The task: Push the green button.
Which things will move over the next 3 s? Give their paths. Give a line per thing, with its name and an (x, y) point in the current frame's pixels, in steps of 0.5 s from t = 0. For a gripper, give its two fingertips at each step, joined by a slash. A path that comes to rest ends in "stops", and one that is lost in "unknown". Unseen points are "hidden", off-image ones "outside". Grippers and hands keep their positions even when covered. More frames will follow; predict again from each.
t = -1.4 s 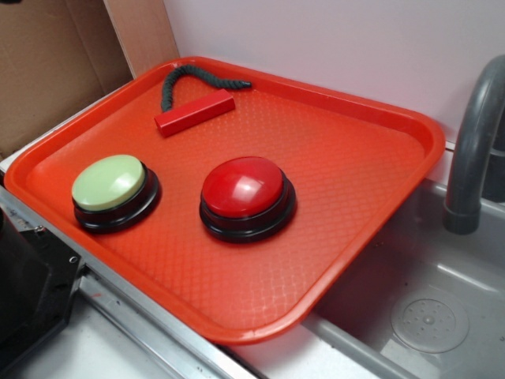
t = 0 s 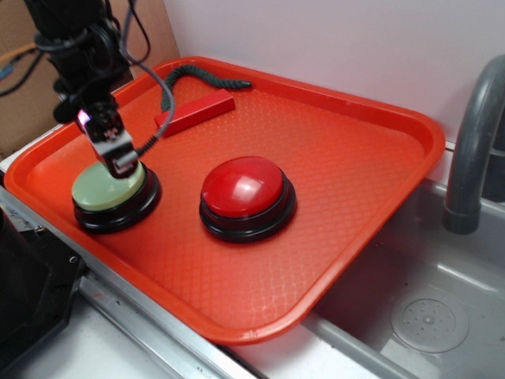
robot's right gripper: (93, 129)/(122, 162) (102, 162)/(129, 190) (90, 137)/(116, 167) (51, 96)/(78, 121) (38, 87)/(66, 112) (35, 75)/(63, 98) (21, 65)/(52, 87)

